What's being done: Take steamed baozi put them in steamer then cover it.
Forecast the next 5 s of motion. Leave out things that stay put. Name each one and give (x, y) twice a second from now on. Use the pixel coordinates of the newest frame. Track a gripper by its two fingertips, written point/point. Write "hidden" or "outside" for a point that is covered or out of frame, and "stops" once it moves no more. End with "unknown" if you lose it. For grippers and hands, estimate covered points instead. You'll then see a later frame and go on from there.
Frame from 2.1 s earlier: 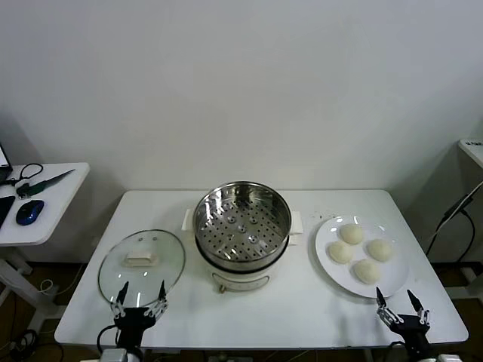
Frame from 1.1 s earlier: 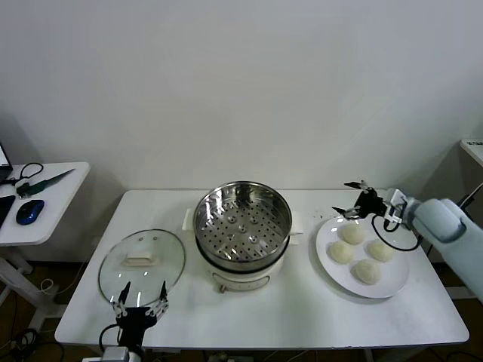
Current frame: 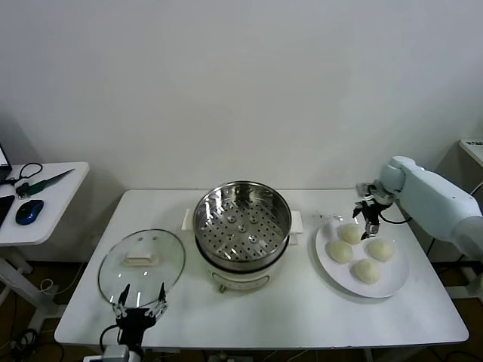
white baozi: (351, 234) (350, 233) (333, 198) (288, 187) (247, 198) (244, 208) stops
white baozi: (340, 252) (340, 252) (340, 252) (340, 252) (340, 252) (340, 252) (340, 252) (340, 252) (340, 252) (340, 248) (339, 242)
robot's right gripper: (351, 220)/(358, 242) (349, 226)/(354, 242) (330, 187)/(337, 201) (250, 172)/(268, 181) (236, 201)/(254, 204) (234, 207)/(252, 210) (230, 198)/(256, 205) (299, 179)/(320, 201) (344, 220)/(353, 246) (343, 235)/(347, 260) (339, 241)/(341, 262)

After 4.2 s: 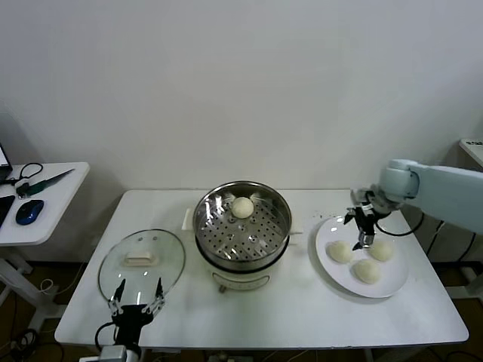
white baozi: (340, 252) (340, 246) (339, 240) (327, 226) (273, 195) (227, 212) (218, 222) stops
robot's right gripper: (344, 228)/(350, 254) (342, 238)/(345, 262) (338, 242)/(341, 262) (328, 208)/(333, 229) (257, 186)/(263, 209) (220, 205)/(224, 227) (215, 213)/(219, 235) (237, 201)/(244, 226) (328, 211)/(338, 237) (360, 244)/(370, 270) (361, 258)/(369, 284)

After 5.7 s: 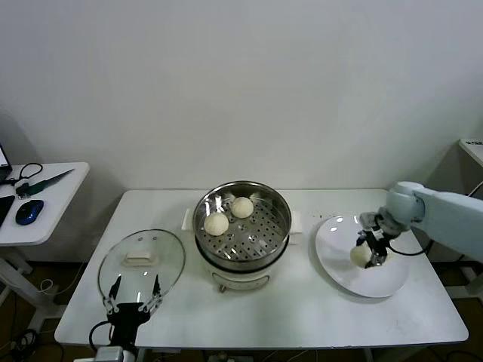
white baozi: (362, 256) (299, 200) (251, 233) (239, 248) stops
white baozi: (380, 250) (380, 250) (380, 250) (380, 250) (380, 250) (380, 250) (380, 249) (380, 248) (380, 247) (346, 207) (309, 208)
robot's right gripper: (353, 245)/(362, 266) (282, 198)/(303, 214) (237, 234)/(262, 240) (225, 249)/(251, 252) (232, 233)/(262, 239) (327, 186)/(347, 209) (378, 222)/(389, 248) (380, 235)/(387, 260) (378, 239)/(383, 260) (348, 197)/(354, 219) (276, 192)/(282, 217)

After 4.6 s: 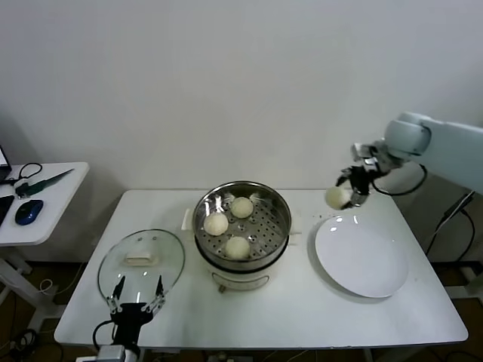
white baozi: (337, 198) (302, 210) (267, 223) (262, 227) stops
robot's left gripper: (124, 279)/(160, 278) (122, 278)/(158, 278) (120, 278)/(156, 277) (120, 278)/(156, 277) (120, 276)/(156, 275) (123, 269)/(158, 271) (124, 265)/(158, 271) (116, 259)/(149, 269) (121, 257)/(138, 271) (130, 252)/(136, 266) (129, 242)/(134, 255)
robot's right gripper: (333, 188)/(338, 211) (268, 199)/(274, 223) (259, 215)/(264, 237) (262, 217)/(268, 240) (263, 199)/(268, 225) (284, 146)/(270, 170) (311, 148)/(288, 165) (383, 218)/(356, 223) (393, 262)/(363, 263) (400, 283)/(369, 282) (401, 290)/(370, 288)

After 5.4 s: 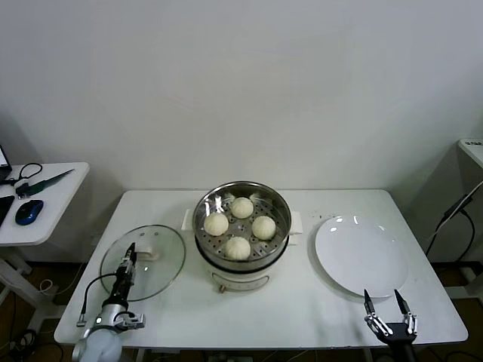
glass lid with white handle: (143, 262) (141, 261) (131, 245) (133, 217) (184, 215) (239, 220) stops
robot's left gripper: (132, 245)/(135, 252) (135, 247)/(136, 248) (122, 234)/(122, 236) (115, 202)/(116, 204) (164, 194)/(165, 195) (223, 199)/(224, 201) (235, 201)/(235, 202) (234, 200)/(234, 202) (232, 200)/(232, 202) (234, 198)/(236, 207) (220, 195)/(235, 216)

